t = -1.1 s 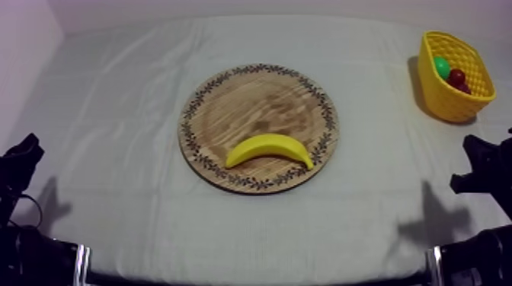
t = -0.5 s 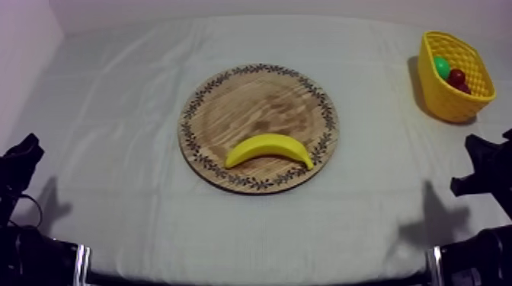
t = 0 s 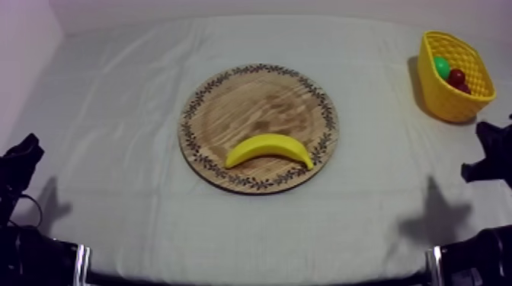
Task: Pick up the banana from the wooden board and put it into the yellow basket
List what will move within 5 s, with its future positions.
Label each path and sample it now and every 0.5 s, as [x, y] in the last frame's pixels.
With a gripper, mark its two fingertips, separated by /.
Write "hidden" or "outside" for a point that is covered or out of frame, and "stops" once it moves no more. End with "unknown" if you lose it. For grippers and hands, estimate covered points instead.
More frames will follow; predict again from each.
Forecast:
yellow banana: [269, 149] [269, 149] [269, 149] [269, 149] [269, 149] [269, 149] [269, 149] [269, 149] [269, 149] [270, 145] [286, 111]
robot's right gripper: [485, 136]/[486, 136] outside outside outside [372, 46]/[372, 46] [337, 81]/[340, 72] [320, 109]/[332, 54] [296, 144]/[307, 93] [270, 160]/[282, 114] [269, 150]/[278, 118] [287, 118]/[293, 98]

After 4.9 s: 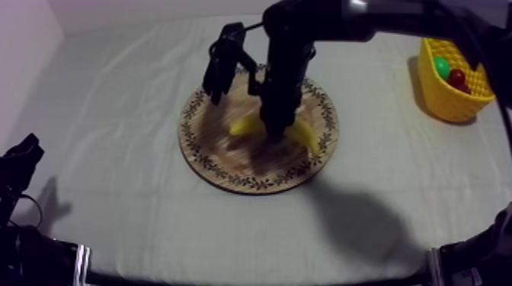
yellow banana: [276, 130] [332, 43] [412, 3] [454, 8] hidden hidden hidden hidden hidden hidden hidden
robot's right gripper: [281, 128]/[286, 109] [334, 36]/[346, 20] outside [459, 9]/[476, 9] [463, 20]/[492, 24] [477, 3]/[503, 7] [489, 16]/[498, 16] [491, 73]/[495, 72] [473, 139]/[473, 139] [463, 154]/[464, 154] [460, 147]/[460, 147]

